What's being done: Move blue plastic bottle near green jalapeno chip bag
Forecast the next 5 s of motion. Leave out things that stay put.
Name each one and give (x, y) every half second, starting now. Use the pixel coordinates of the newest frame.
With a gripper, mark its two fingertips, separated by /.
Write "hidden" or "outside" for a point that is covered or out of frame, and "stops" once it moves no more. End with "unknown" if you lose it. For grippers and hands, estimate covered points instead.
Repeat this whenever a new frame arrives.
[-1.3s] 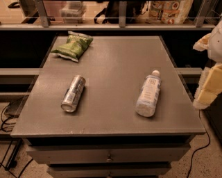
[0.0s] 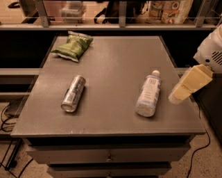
clear blue plastic bottle: (149, 94) (149, 94) (149, 94) (149, 94) (149, 94) (146, 95) (144, 94) (143, 88) (141, 67) (138, 51) (133, 51)
robot gripper with yellow fingers: (172, 100)/(197, 66) (161, 98)/(189, 69) (150, 96)/(181, 73) (139, 95)/(173, 76) (129, 96)/(164, 81) (130, 99)/(157, 89) (132, 100)/(152, 92) (133, 95)/(149, 87) (131, 75)/(147, 67) (129, 60)/(144, 52) (123, 59)/(139, 51)

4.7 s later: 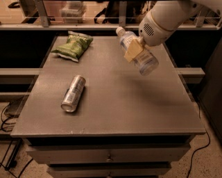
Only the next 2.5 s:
clear blue plastic bottle: (138, 52) (126, 49) (112, 47) (102, 48) (98, 51) (96, 51)
robot gripper with yellow fingers: (128, 61)/(144, 53) (117, 56)/(133, 50) (102, 51)/(119, 49) (93, 49)/(110, 51) (89, 50)/(106, 56) (78, 44)/(105, 55)

